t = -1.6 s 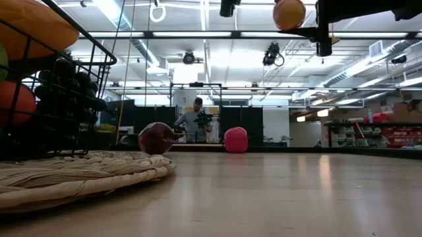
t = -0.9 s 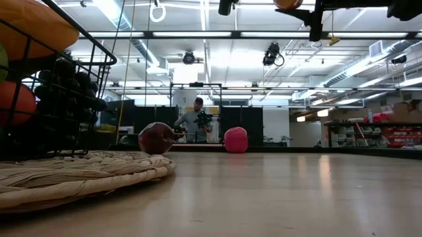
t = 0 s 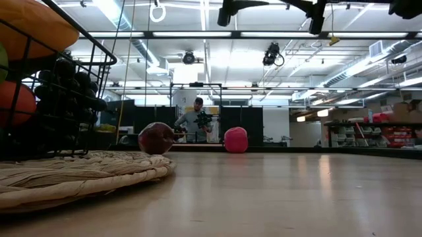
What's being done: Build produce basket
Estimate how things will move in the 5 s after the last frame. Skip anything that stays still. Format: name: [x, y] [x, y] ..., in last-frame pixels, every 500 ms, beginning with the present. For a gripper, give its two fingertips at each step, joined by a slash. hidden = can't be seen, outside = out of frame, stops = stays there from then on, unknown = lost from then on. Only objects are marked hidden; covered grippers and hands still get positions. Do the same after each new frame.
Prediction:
orange-red peach: hidden hidden hidden hidden hidden hidden [244, 0] [220, 0] [155, 0] hidden hidden
robot's left gripper: [269, 2]/outside [273, 6]/outside [275, 1]/outside [279, 6]/outside [280, 0]/outside [266, 14]/outside outside [213, 4]/outside [128, 1]/outside outside outside
robot's right gripper: outside outside/[272, 3] outside/[268, 1] outside/[264, 6] outside outside/[261, 13] outside/[265, 32] stops

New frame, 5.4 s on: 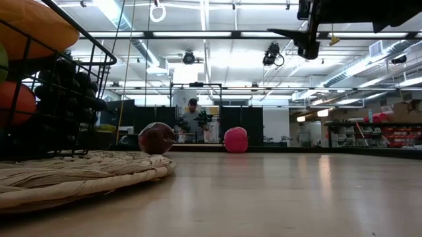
dark red apple: [156, 138] [156, 138] [156, 138] [156, 138] [157, 138] [158, 139] [159, 139] [161, 139] [164, 140] [171, 137] [195, 129]
robot's left gripper: outside [102, 29]/[117, 11] [155, 79]/[169, 69] [166, 98]/[170, 91] [178, 97]/[177, 89] [162, 106]/[158, 104] [158, 121]/[147, 122] [166, 123]/[155, 128] [163, 132]/[157, 137] [165, 133]/[165, 135] [182, 113]/[185, 111]
robot's right gripper: outside/[267, 30] [270, 2]/[270, 42] outside/[270, 40] outside/[271, 39] [270, 0]/[271, 41] [266, 9]/[270, 47] stops

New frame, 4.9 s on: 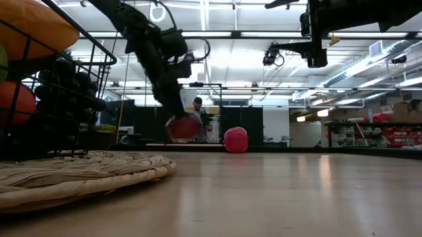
dark red apple: [184, 128] [240, 136] [275, 140] [289, 140] [292, 140] [281, 139] [273, 139] [270, 139] [270, 139] [270, 139] [258, 135]
robot's left gripper: [181, 117]/[183, 115] [190, 80]/[192, 75] [191, 68]/[196, 61] [192, 62]/[197, 53] [190, 70]/[197, 63] [191, 71]/[196, 64] [205, 60]/[212, 49] [229, 32]/[239, 14] [262, 78]/[283, 50] [267, 95]/[286, 72] [268, 134]/[287, 123]
robot's right gripper: [266, 10]/[270, 47] [267, 8]/[270, 46] [281, 54]/[292, 85] [283, 78]/[294, 87] [276, 121]/[299, 131] [272, 113]/[294, 127] [259, 64]/[274, 91] [302, 55]/[307, 89] [351, 43]/[354, 75] [350, 11]/[359, 47] [349, 11]/[360, 47]

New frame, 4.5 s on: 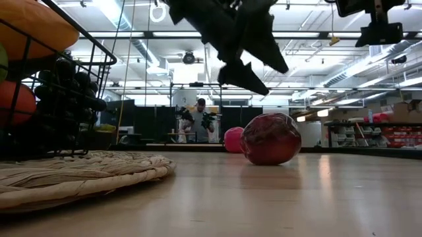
dark red apple: [270, 139] [258, 135] [246, 131] [225, 111] [172, 22] hidden hidden hidden hidden hidden hidden
robot's left gripper: [267, 95]/[286, 72] [268, 134]/[287, 123] [270, 137]/[288, 127] [233, 114]/[243, 102] [187, 34]/[193, 0] outside outside outside [171, 29]/[193, 8] [194, 71]/[214, 62] [221, 99]/[241, 89]
robot's right gripper: [350, 11]/[359, 47] [349, 11]/[360, 47] [347, 14]/[359, 48] [345, 17]/[354, 50] [339, 16]/[347, 48] [341, 15]/[345, 48] [340, 13]/[344, 46] [340, 13]/[343, 46] [322, 5]/[328, 38] [313, 18]/[324, 48] [290, 27]/[306, 56]

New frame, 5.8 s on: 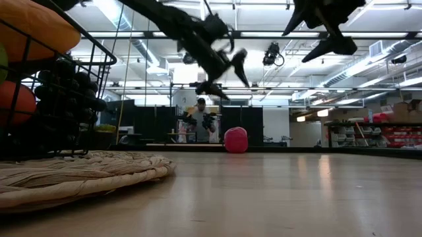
bright pink fruit: [236, 140] [236, 140] [236, 140] [236, 140] [236, 140] [231, 138] [221, 134] [212, 130] [217, 82] [226, 23] [225, 4]
robot's left gripper: [230, 102]/[248, 88] [208, 57]/[224, 42] [199, 44]/[215, 26] [202, 39]/[219, 18] [202, 38]/[221, 16] [204, 35]/[223, 12] [204, 35]/[223, 12] [195, 42]/[215, 23] [180, 47]/[200, 31] [189, 20]/[203, 6] outside
robot's right gripper: [284, 37]/[303, 62] [240, 74]/[258, 92] [224, 105]/[244, 115] [229, 116]/[248, 124] [229, 122]/[248, 129] [224, 130]/[244, 138] [218, 127]/[236, 138] [210, 117]/[221, 127] [217, 81]/[225, 93] [231, 12]/[235, 28] outside/[234, 7]

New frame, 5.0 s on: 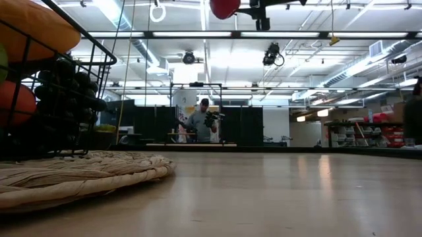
bright pink fruit: [225, 4] [222, 2] [220, 1] [220, 0] [221, 0] [221, 0] [203, 0] [148, 0] [86, 0] hidden hidden
robot's left gripper: outside [210, 4]/outside [204, 1]/outside [214, 2]/outside [216, 2]/outside outside outside outside outside outside outside
robot's right gripper: outside/[234, 7] outside/[231, 3] outside outside outside outside/[231, 0] outside/[242, 9] outside/[243, 13] outside/[241, 12] outside/[259, 3] outside

